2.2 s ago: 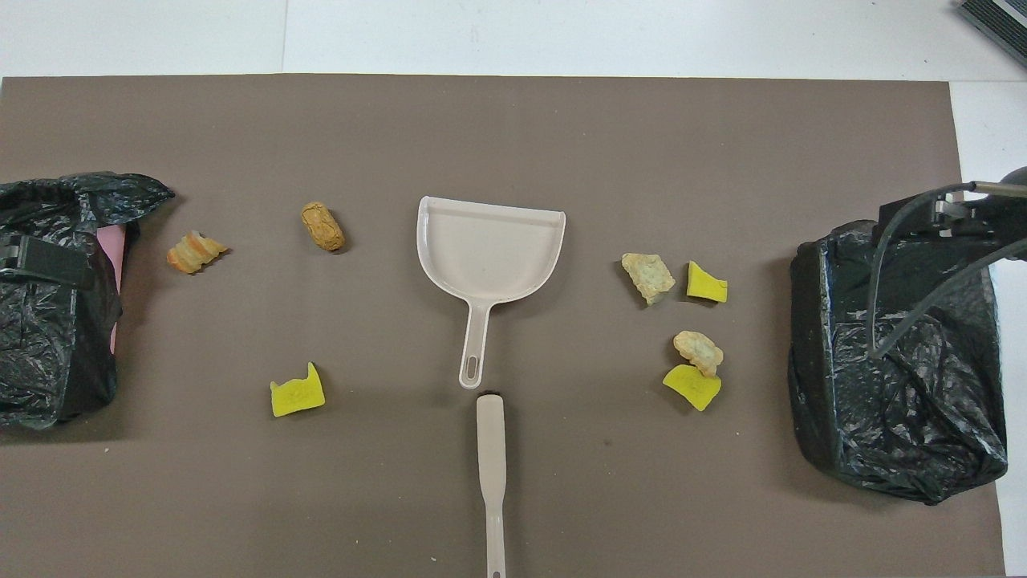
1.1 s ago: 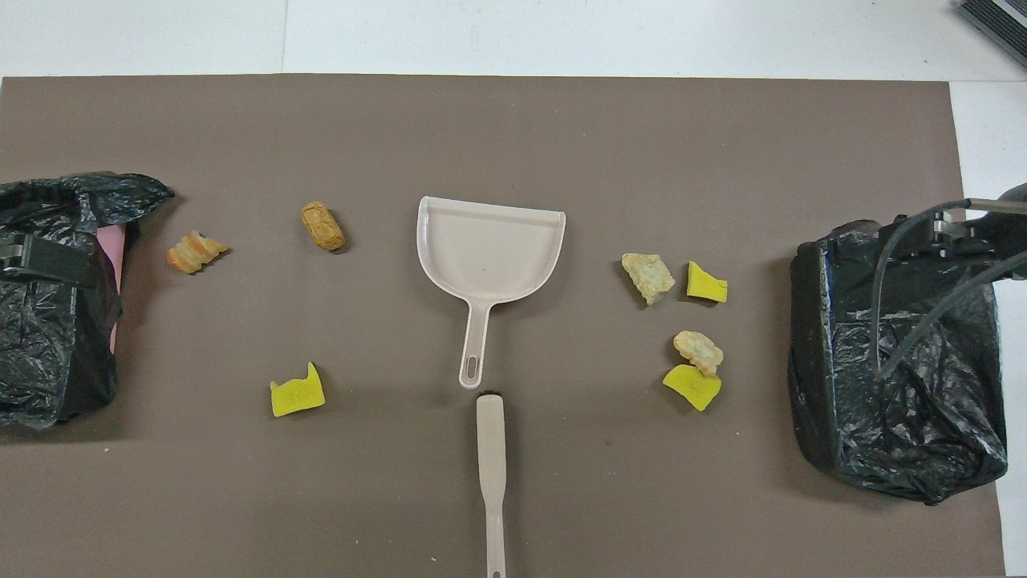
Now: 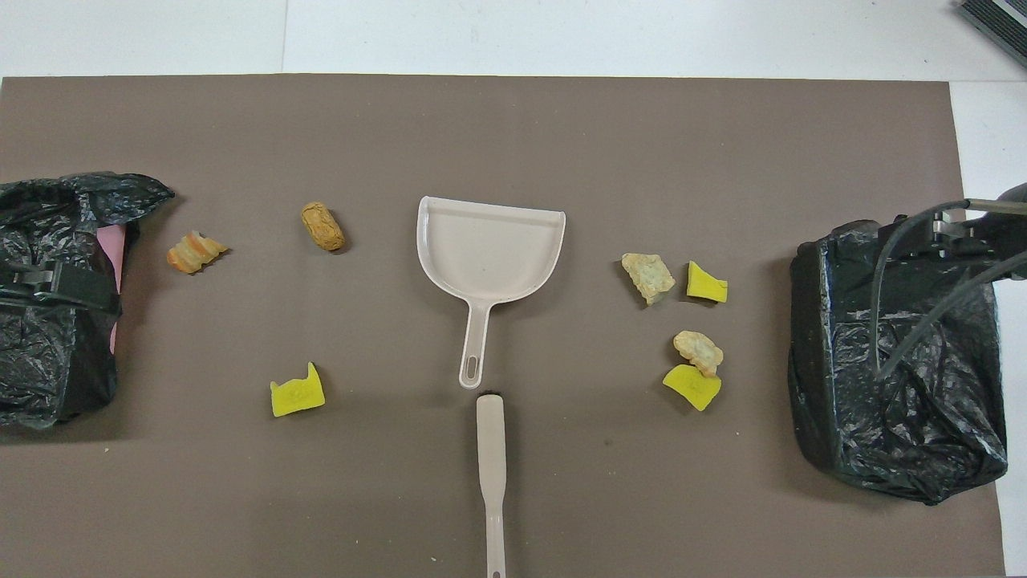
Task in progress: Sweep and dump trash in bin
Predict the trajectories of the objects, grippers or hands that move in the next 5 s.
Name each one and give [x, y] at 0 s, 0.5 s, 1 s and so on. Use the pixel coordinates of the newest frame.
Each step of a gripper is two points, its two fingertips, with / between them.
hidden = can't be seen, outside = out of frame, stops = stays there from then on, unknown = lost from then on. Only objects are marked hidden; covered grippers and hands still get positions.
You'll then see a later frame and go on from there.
beige dustpan: [488, 268] [488, 268] [488, 268] [488, 268] [488, 268] [488, 268] [488, 268] [488, 268] [490, 265] [502, 248] [505, 241]
beige hand brush: [493, 488] [493, 488] [493, 488] [493, 488] [493, 488] [493, 488] [493, 488] [493, 488] [492, 488] [483, 481] [411, 424]
robot's left gripper: [106, 303]/[17, 305] [142, 311]/[56, 308] [169, 311]/[86, 306] [318, 378]/[246, 365] [444, 462]/[378, 447] [504, 506]/[441, 492] [527, 533]/[466, 522] [516, 532]/[477, 526] [512, 531]/[478, 527] [491, 519]/[474, 518] [430, 459]/[413, 462]
robot's right gripper: [973, 272]/[880, 260] [974, 272]/[881, 260] [977, 272]/[885, 259] [961, 267]/[871, 255] [852, 270]/[769, 257] [654, 277]/[587, 263] [535, 311]/[476, 300] [497, 329]/[441, 320] [498, 312]/[467, 308] [508, 293]/[488, 291] [539, 274]/[522, 284]

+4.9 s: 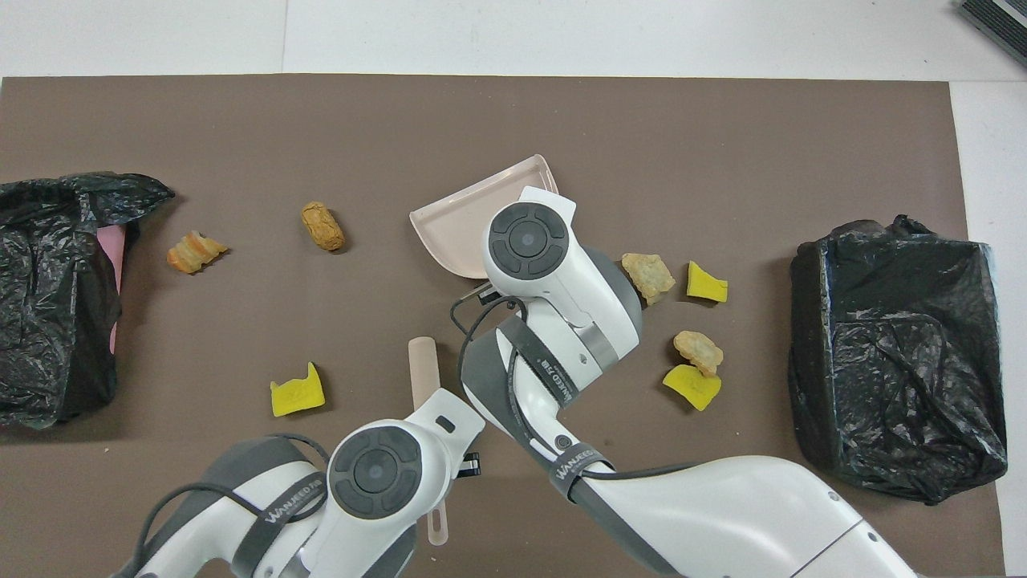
beige dustpan: [502, 239] [518, 250] [538, 255] [539, 255] [539, 255] [539, 256] [543, 267] [550, 273] [571, 274] [589, 270] [590, 268]
beige hand brush: [430, 437] [309, 352] [195, 304] [141, 295] [111, 286] [171, 290] [270, 284] [322, 284] [326, 283] stops
striped orange bread piece: [196, 252] [196, 252] [196, 252] [196, 252] [196, 252] [210, 248] [312, 242] [363, 241] [366, 241] [366, 241] [374, 237]
brown oval nugget: [323, 226] [323, 226] [323, 226] [323, 226] [323, 226] [325, 226] [351, 217] [377, 206] [379, 206] stops
robot's left gripper: [443, 468]/[426, 471] [332, 386]/[313, 391] [206, 336]/[186, 340] [149, 330]/[129, 333] [119, 320]/[99, 322] [177, 323]/[160, 325] [278, 314]/[262, 316] [331, 319]/[316, 319] [334, 316]/[318, 317] stops
robot's right gripper: [534, 276]/[516, 285] [562, 258]/[553, 276] [592, 235]/[593, 255] [591, 234]/[593, 254] [592, 235]/[594, 254] [592, 236]/[594, 255] [598, 242]/[602, 261] [603, 247]/[608, 266] [627, 251]/[631, 270] [639, 256]/[642, 276] [643, 251]/[644, 271]

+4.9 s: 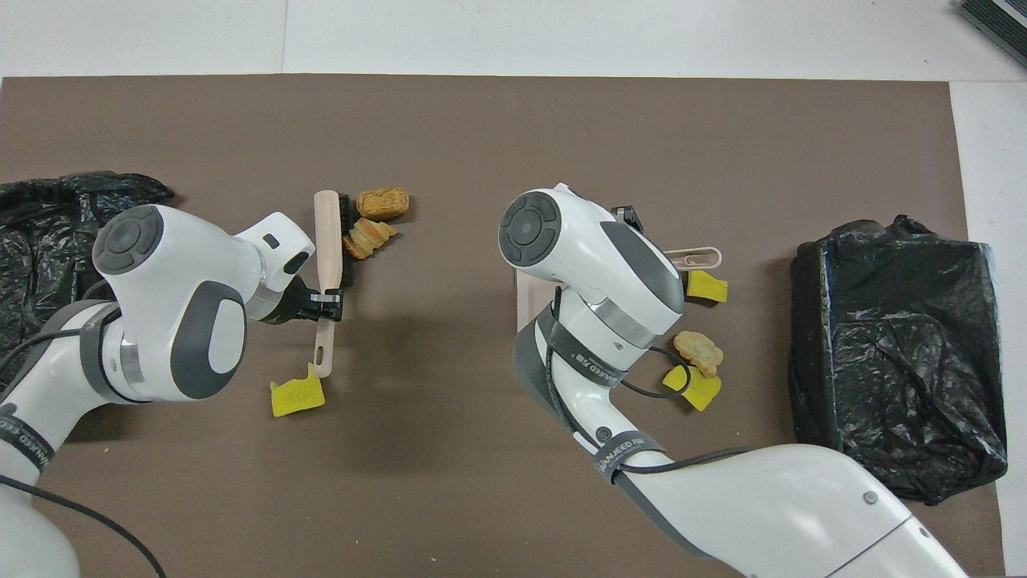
beige dustpan: [592, 268] [577, 267] stops
beige hand brush: [327, 278] [351, 277] [351, 250] [368, 235] [421, 265] [461, 292] [439, 299] [343, 346] [289, 436] [306, 446] [363, 383]
striped orange bread piece: [369, 238] [397, 236] [416, 238] [420, 239] [457, 258] [518, 288] [550, 294] stops
brown oval nugget: [382, 204] [402, 197] [417, 194] [423, 195] [460, 207] [497, 226] hidden hidden hidden hidden hidden
yellow sponge scrap: [297, 392] [297, 392] [297, 392] [297, 392] [297, 392] [297, 392] [297, 392] [297, 392] hidden hidden [390, 334]
robot's left gripper: [335, 311]/[320, 312] [368, 319]/[353, 319] [355, 286]/[340, 286] [366, 266]/[351, 264] [414, 300]/[399, 296] [493, 345]/[478, 343] [452, 331]/[436, 334] [365, 377]/[348, 384] [320, 461]/[304, 473] [332, 477]/[317, 489] [388, 399]/[372, 407]
robot's right gripper: [644, 252]/[645, 272] [632, 255]/[632, 276] [624, 256]/[624, 276] [629, 253]/[628, 273] stops

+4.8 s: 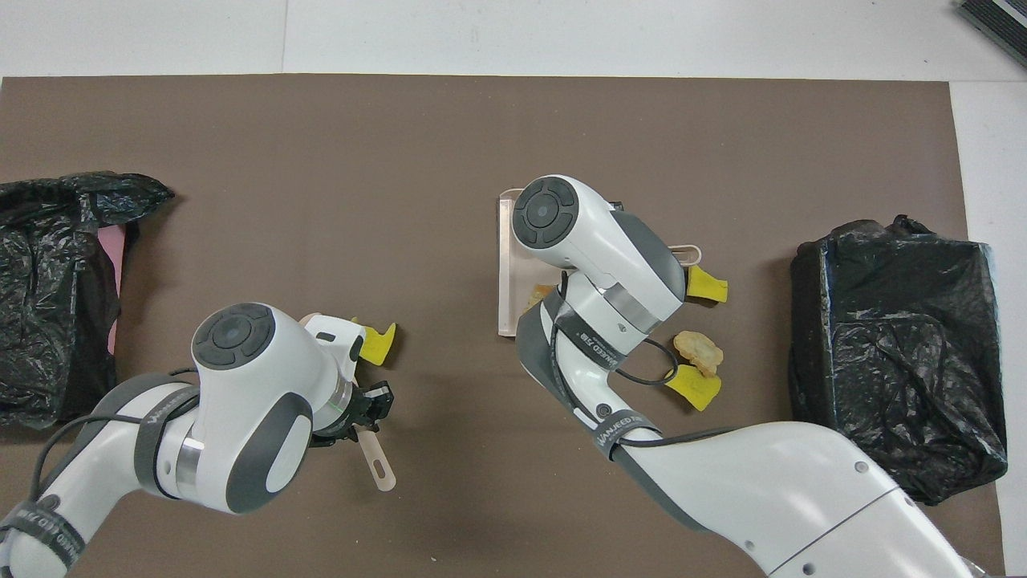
beige dustpan: [573, 262] [573, 262] [573, 262] [573, 261] [586, 239] [662, 204] [799, 247] [912, 316] [961, 340] [997, 339] [1010, 333]
beige hand brush: [343, 400] [406, 348] [471, 328] [465, 312] [437, 355] [447, 456] [441, 469] stops
striped orange bread piece: [550, 294] [551, 294] [554, 294] hidden hidden [654, 250] [793, 299] [922, 360] [990, 380] [988, 391] [916, 439]
brown oval nugget: hidden hidden hidden hidden hidden [630, 163] [762, 206] [875, 274] [920, 307] [952, 314] [964, 311]
yellow sponge scrap: [372, 342] [432, 316] [494, 293] [523, 281] [537, 256] [608, 220] [741, 270] [868, 340] [929, 371] [928, 374] [939, 351]
robot's left gripper: [369, 426]/[353, 435] [427, 377]/[412, 383] [505, 358]/[490, 362] [486, 331]/[471, 335] [443, 375]/[427, 379] [463, 490]/[447, 493] [461, 500]/[430, 507] [455, 400]/[397, 420] [394, 308]/[331, 326] [267, 262]/[198, 273] [180, 265]/[98, 264]
robot's right gripper: [627, 248]/[627, 268] [627, 248]/[627, 267] [627, 248]/[627, 267] [627, 248]/[627, 267] [633, 236]/[632, 256] [735, 204]/[731, 226] [884, 245]/[882, 270] [1013, 295]/[1016, 321] outside outside outside

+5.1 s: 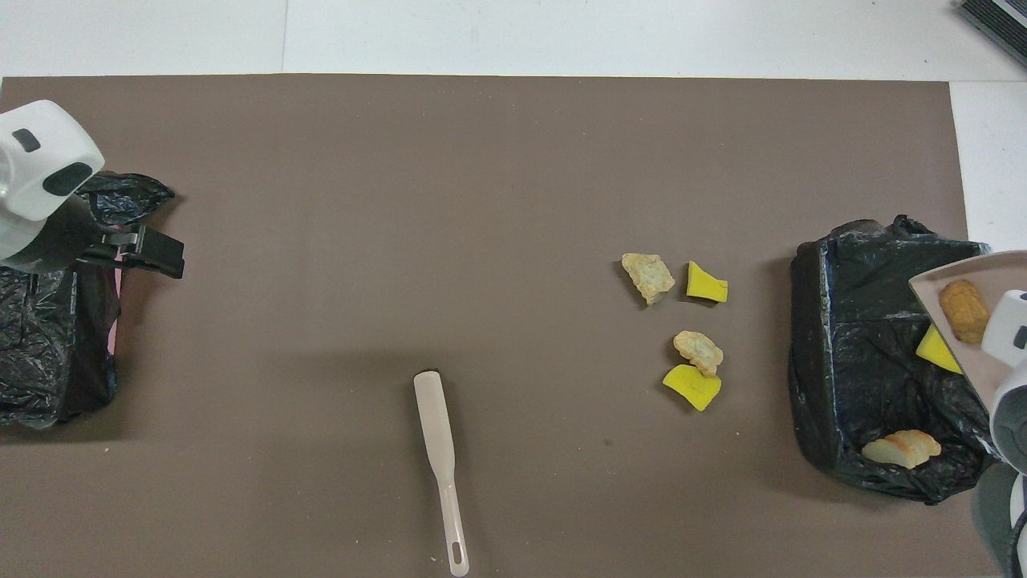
beige dustpan: [1011, 332] [1020, 328] [1003, 320] [897, 271] [739, 226] [619, 203] [510, 185] [470, 196] [450, 215] [448, 226] [448, 226]
striped orange bread piece: [902, 448] [896, 441] [886, 419] [886, 419] hidden hidden [886, 419] stops
brown oval nugget: [964, 310] [869, 326] [858, 295] [858, 295] hidden hidden [858, 295] stops
robot's left gripper: [172, 266]/[89, 264] [151, 269]/[64, 264] [116, 285]/[25, 282] [109, 284]/[16, 282] [109, 269]/[17, 266] [113, 272]/[21, 268] [115, 278]/[22, 275] [118, 283]/[25, 279] [121, 288]/[29, 284] [121, 290]/[29, 286] [161, 280]/[73, 272]
robot's right gripper: outside outside outside outside [801, 234]/[787, 255] [633, 216]/[611, 224] [523, 254]/[502, 256] [483, 262]/[463, 263] [462, 274]/[442, 273] [462, 277]/[423, 277] [468, 360]/[412, 366]

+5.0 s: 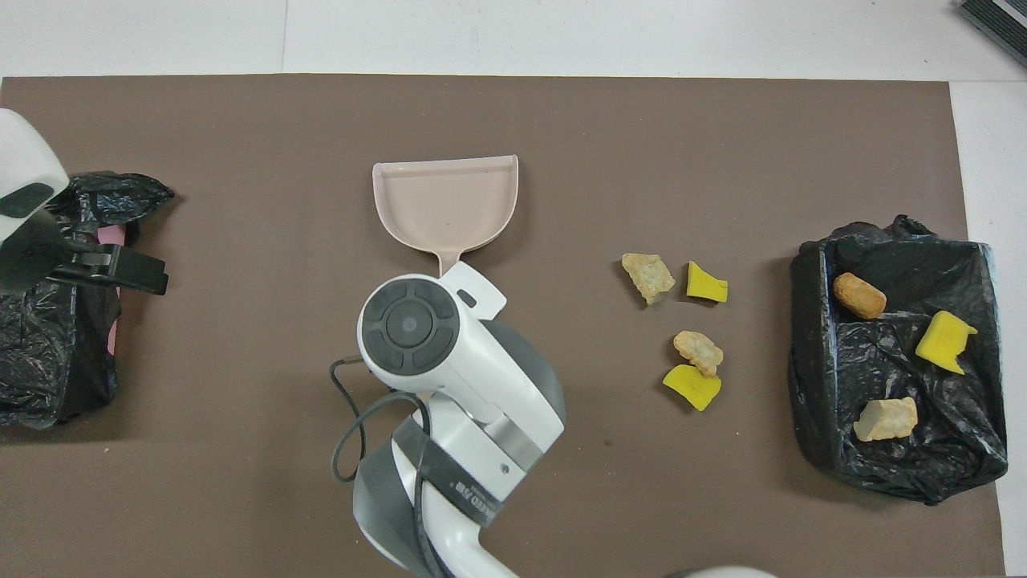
beige dustpan: [448, 226] [448, 226] [448, 226] [448, 226] [448, 226] [449, 219] [424, 188] [388, 168] [365, 199] [397, 279] [444, 333]
beige hand brush: [441, 469] [441, 469] [441, 469] [437, 472] [455, 482] [549, 492] [677, 466] [745, 437] [729, 445] [695, 424] [640, 402]
yellow sponge scrap: [692, 385] [692, 385] [692, 385] [692, 385] [692, 385] [692, 385] [692, 385] [692, 385] [692, 385] [665, 376] [611, 357]
pale oblong bread piece: [698, 350] [698, 350] [698, 350] [698, 350] [698, 350] [698, 350] [698, 350] [698, 350] [698, 350] [670, 337] [613, 316]
robot's left gripper: [161, 280]/[73, 272] [305, 248]/[231, 237] [426, 261]/[362, 254] [476, 286]/[418, 284] [478, 284]/[424, 284] [458, 278]/[439, 278] [427, 253]/[407, 252] [359, 242]/[338, 235] [282, 258]/[266, 242] [311, 313]/[305, 293] [377, 370]/[374, 349]
robot's right gripper: [468, 360]/[412, 366] [488, 494]/[434, 507] [489, 519]/[440, 532] [466, 531]/[441, 538] [469, 541]/[451, 546] [564, 576]/[544, 575] [682, 540]/[662, 535] [751, 507]/[731, 502] [738, 520]/[719, 516] [702, 488]/[684, 485] [659, 461]/[642, 459]

